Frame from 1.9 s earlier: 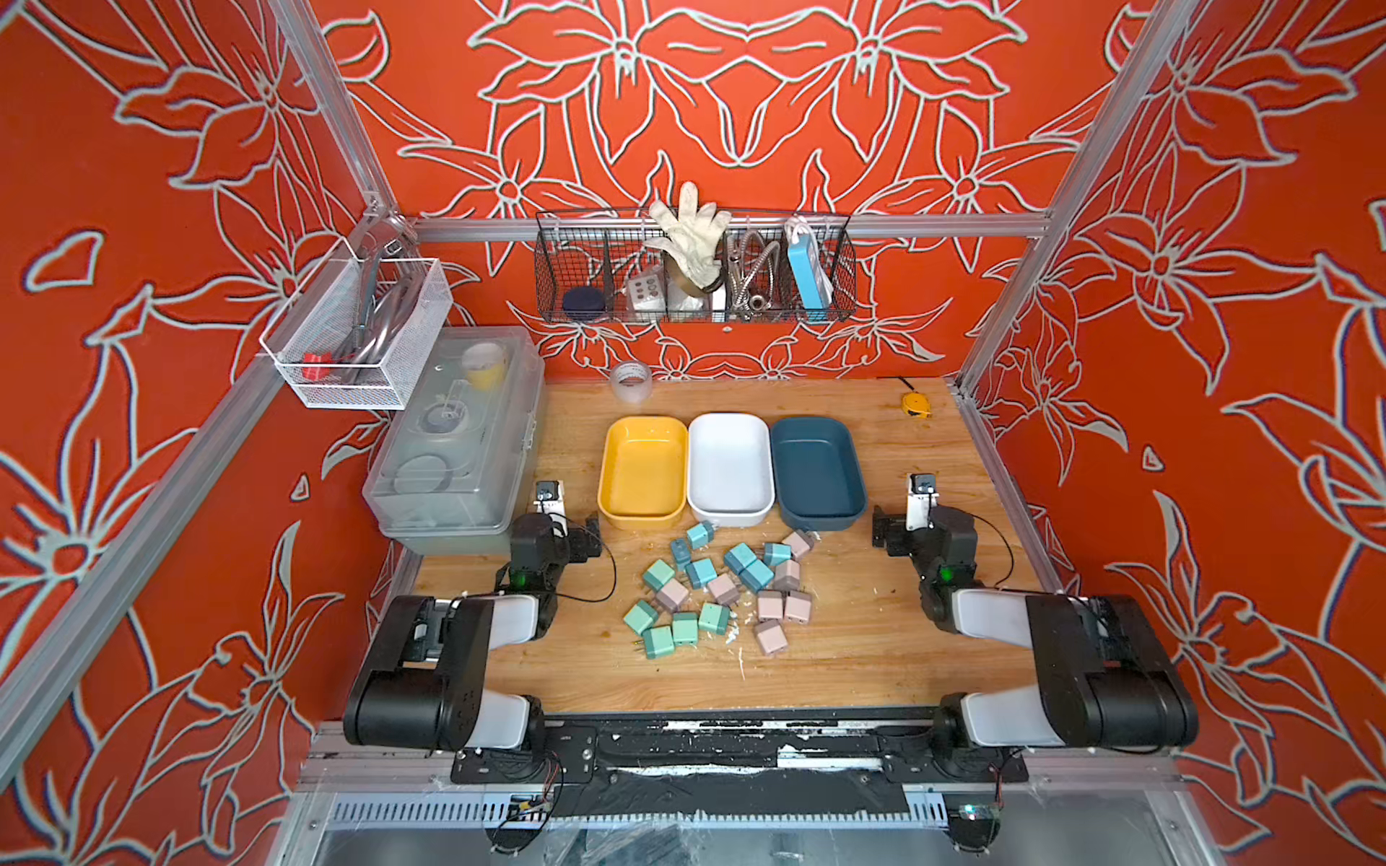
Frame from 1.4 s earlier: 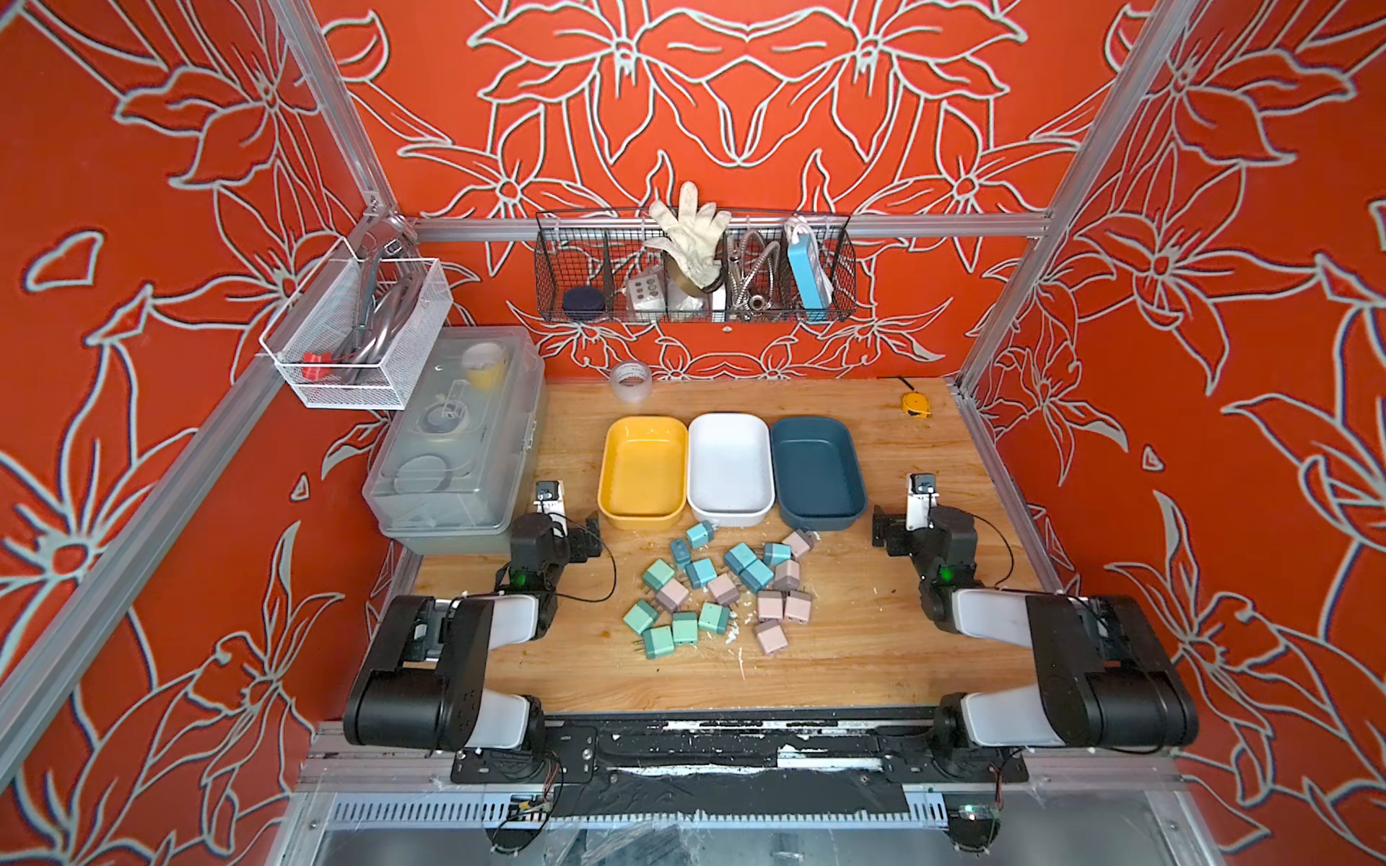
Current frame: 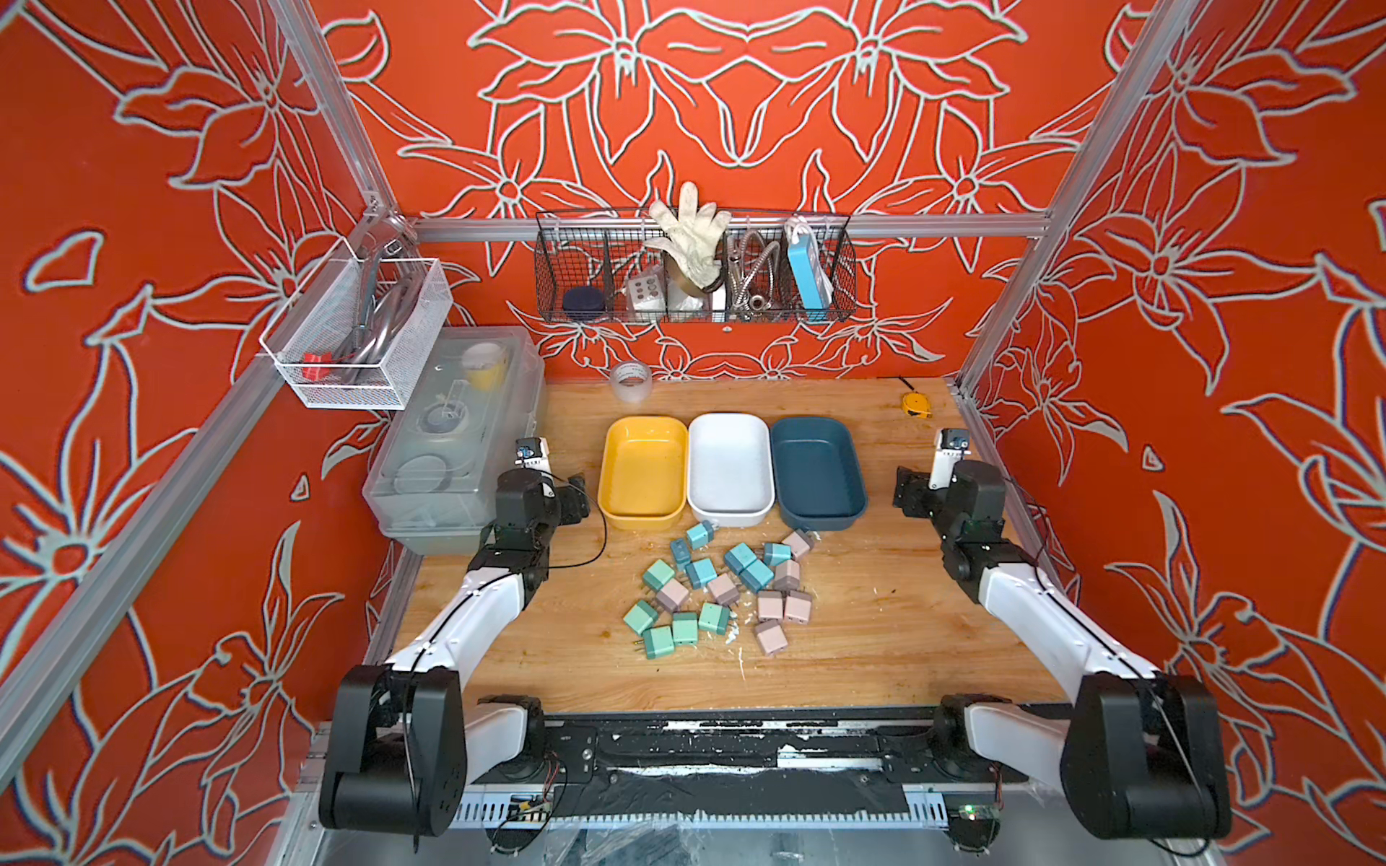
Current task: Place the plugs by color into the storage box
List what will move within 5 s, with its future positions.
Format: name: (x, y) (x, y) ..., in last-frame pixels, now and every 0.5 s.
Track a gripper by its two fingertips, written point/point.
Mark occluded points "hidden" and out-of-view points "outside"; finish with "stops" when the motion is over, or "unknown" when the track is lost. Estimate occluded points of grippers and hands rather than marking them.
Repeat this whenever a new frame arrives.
pink plug: (797, 608) (797, 608) (797, 608) (797, 608) hidden hidden hidden hidden hidden (825, 578) (823, 509)
robot's left gripper: (543, 482)/(582, 477) (604, 491)/(639, 487) (659, 554)/(685, 570) (696, 617)/(708, 658) (696, 630)/(704, 674) (694, 626)/(703, 671) (694, 624)/(703, 668) (692, 623)/(702, 666) (691, 623)/(702, 664) (698, 610)/(709, 651) (711, 590)/(724, 629)
robot's right gripper: (898, 469)/(944, 472) (845, 509)/(880, 509) (831, 584)/(861, 580) (817, 605)/(850, 602) (794, 603)/(828, 600) (784, 611)/(819, 609) (786, 616)/(820, 613) (793, 618)/(822, 614) (813, 627)/(836, 623) (826, 592)/(849, 586) (810, 512)/(832, 508)

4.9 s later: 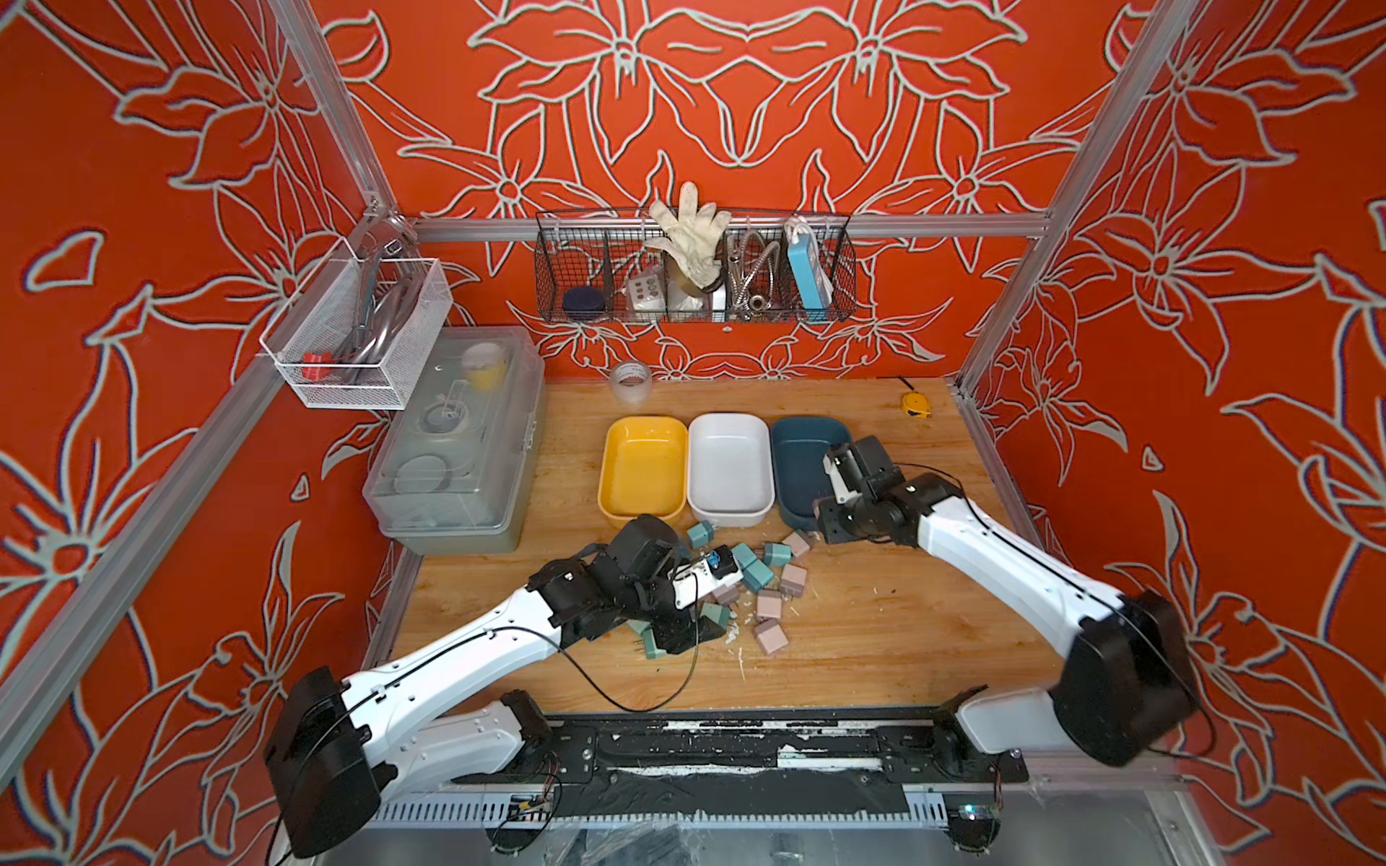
pink plug: (823, 509) hidden hidden hidden (808, 461) stops
robot's left gripper: (709, 593)/(722, 634) (701, 568)/(720, 602) (696, 567)/(716, 599) (676, 553)/(700, 574) (683, 558)/(704, 576) (684, 564)/(704, 582) (690, 567)/(707, 583) stops
robot's right gripper: (820, 525)/(843, 522) (787, 472)/(818, 466) (788, 478)/(824, 473) (781, 496)/(813, 493) stops

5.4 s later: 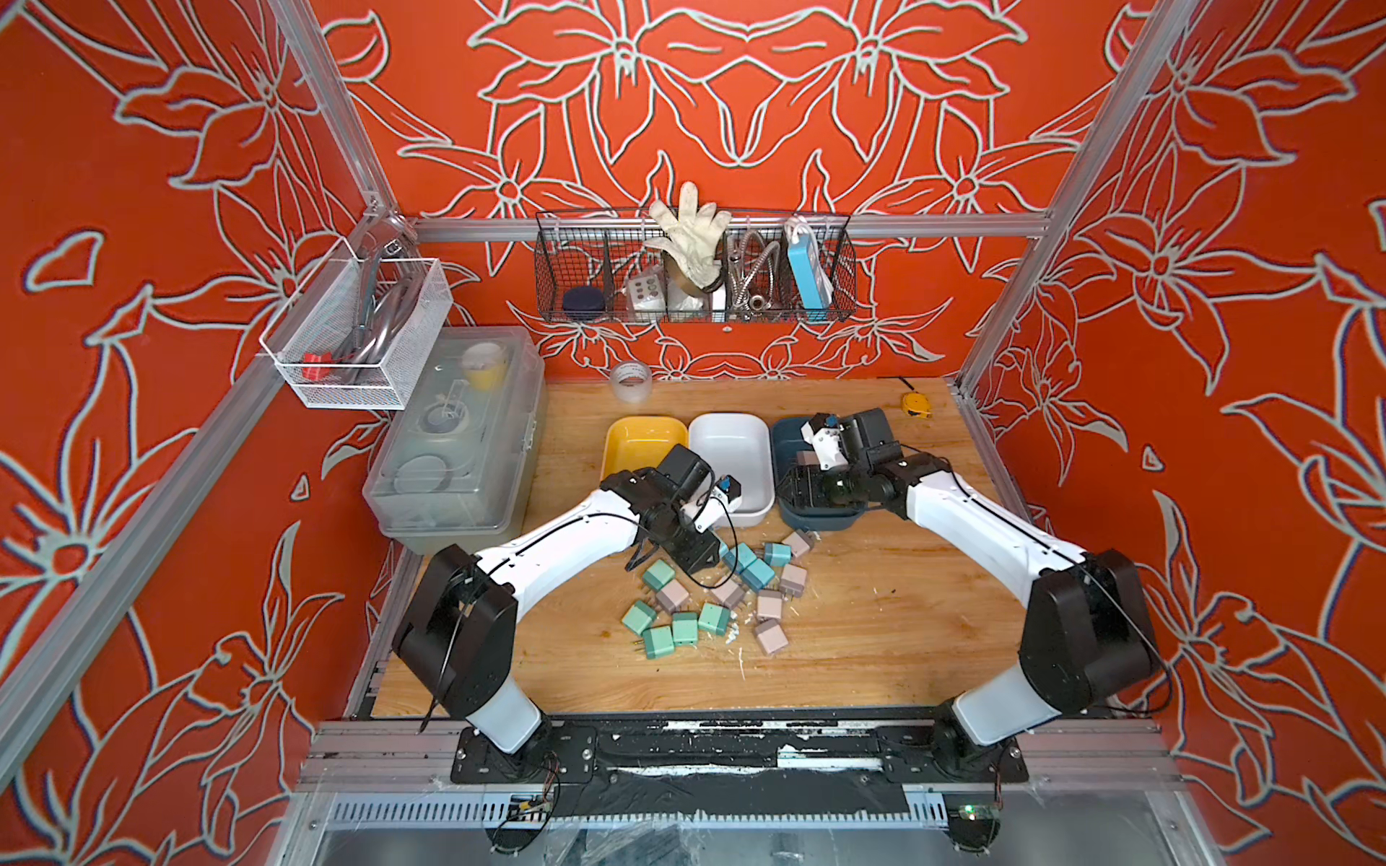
robot's left gripper: (701, 547)/(714, 561) (724, 465)/(739, 474) (729, 455)/(747, 465) (727, 450)/(749, 463) (728, 432)/(748, 444) (702, 457)/(724, 472) (687, 545)/(707, 563) (696, 579)/(711, 603) (700, 605)/(711, 631) stops
robot's right gripper: (777, 491)/(807, 490) (795, 495)/(829, 494) (798, 495)/(834, 495) (798, 495)/(833, 494) (796, 494)/(832, 494) (788, 492)/(820, 493) (782, 493)/(813, 494) (776, 497)/(807, 497) (787, 507)/(821, 507) (796, 516)/(832, 515) (796, 516)/(833, 514)

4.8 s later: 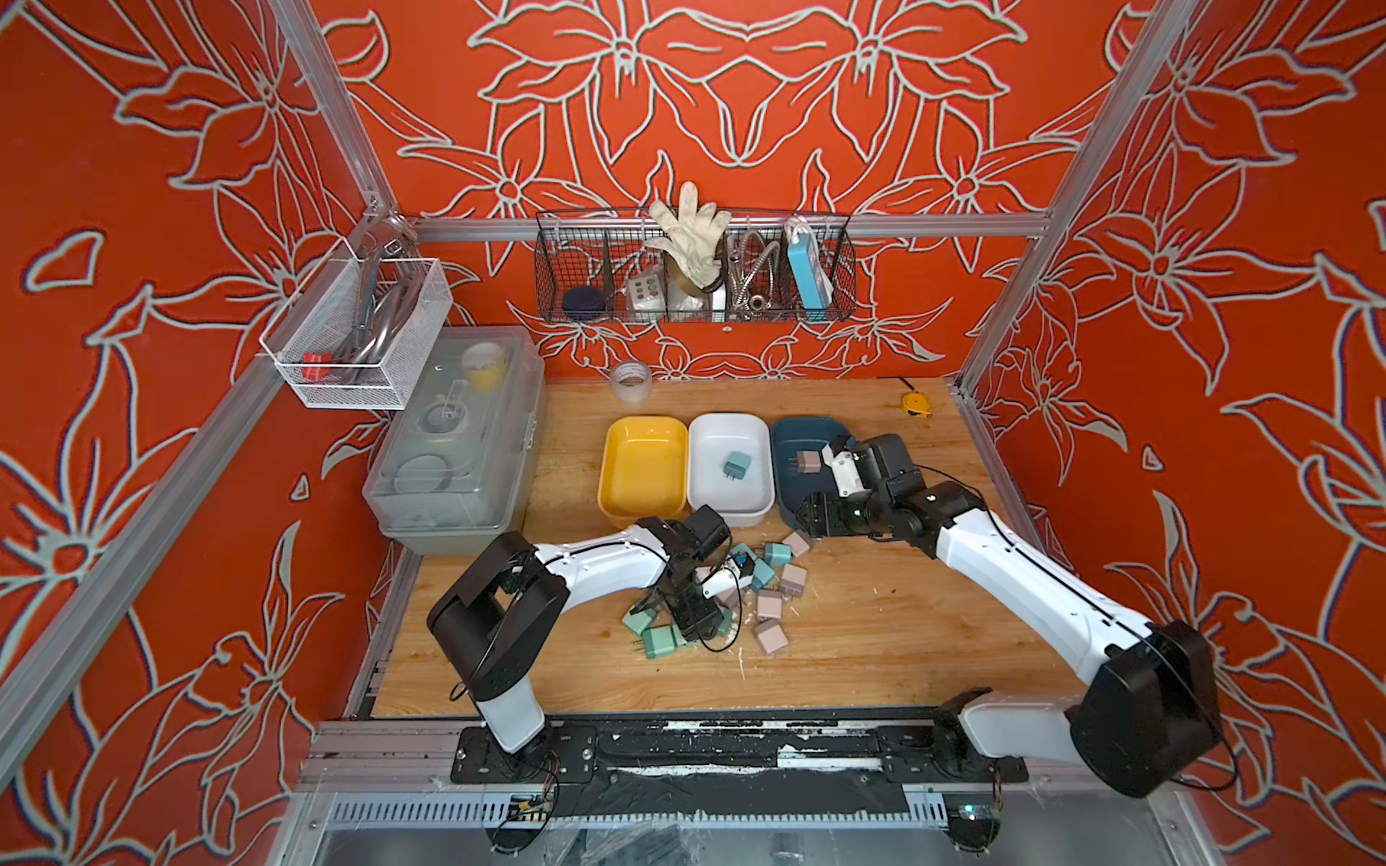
robot's left gripper: (698, 610)/(712, 637) (706, 611)/(720, 640) (710, 612)/(723, 642) (717, 610)/(732, 646) (725, 609)/(737, 638) (720, 606)/(733, 639) (719, 609)/(729, 638) (711, 608)/(721, 638) (687, 552)/(703, 578) (670, 489)/(693, 507) (637, 459)/(662, 468)

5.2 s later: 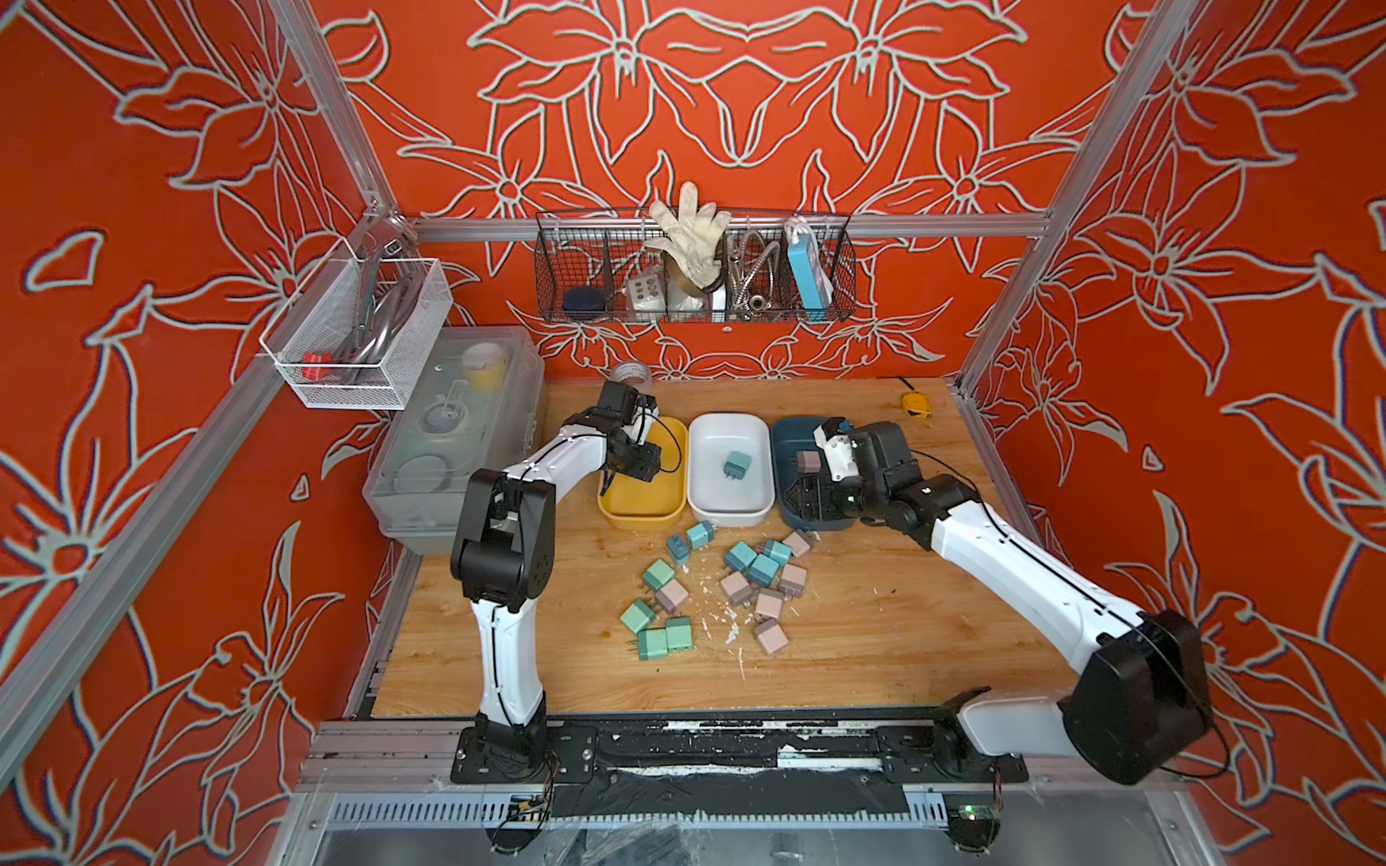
robot's left gripper: (634, 459)/(658, 466) (634, 443)/(664, 452) (640, 449)/(668, 456) (650, 441)/(678, 452) (675, 461)/(700, 483) (695, 503)/(715, 533) (697, 521)/(714, 553) stops
robot's right gripper: (786, 496)/(823, 492) (787, 497)/(824, 492) (786, 497)/(823, 492) (780, 505)/(815, 501) (780, 528)/(814, 525) (793, 558)/(827, 556) (786, 571)/(820, 571) (778, 579)/(812, 578) (782, 582)/(812, 581) (797, 577)/(821, 574) (793, 564)/(816, 559)

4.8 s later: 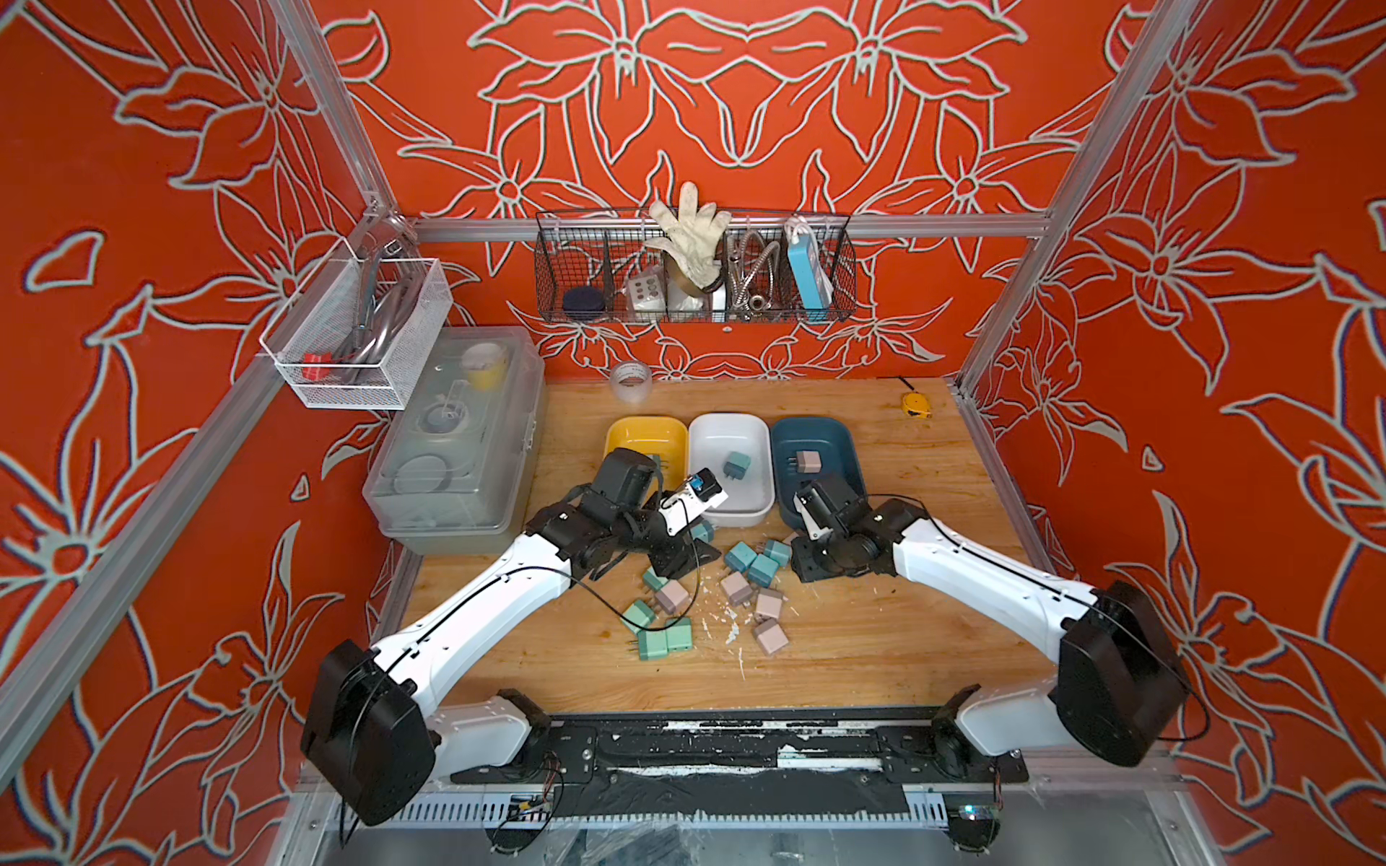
robot's left gripper: (702, 523)/(719, 556) (702, 524)/(719, 556) (704, 525)/(720, 556) (705, 524)/(721, 555) (712, 530)/(728, 562) (719, 535)/(734, 569) (719, 533)/(734, 569) (719, 532)/(733, 568) (719, 533)/(734, 568) (719, 536)/(734, 568) (735, 527)/(754, 550)
robot's right gripper: (794, 566)/(818, 561) (786, 552)/(809, 546) (789, 523)/(811, 518) (813, 489)/(836, 487) (814, 478)/(836, 478) (811, 466)/(832, 466) (826, 452)/(849, 450) (822, 458)/(853, 454) (816, 465)/(848, 466) (790, 535)/(819, 534) (806, 538)/(836, 537)

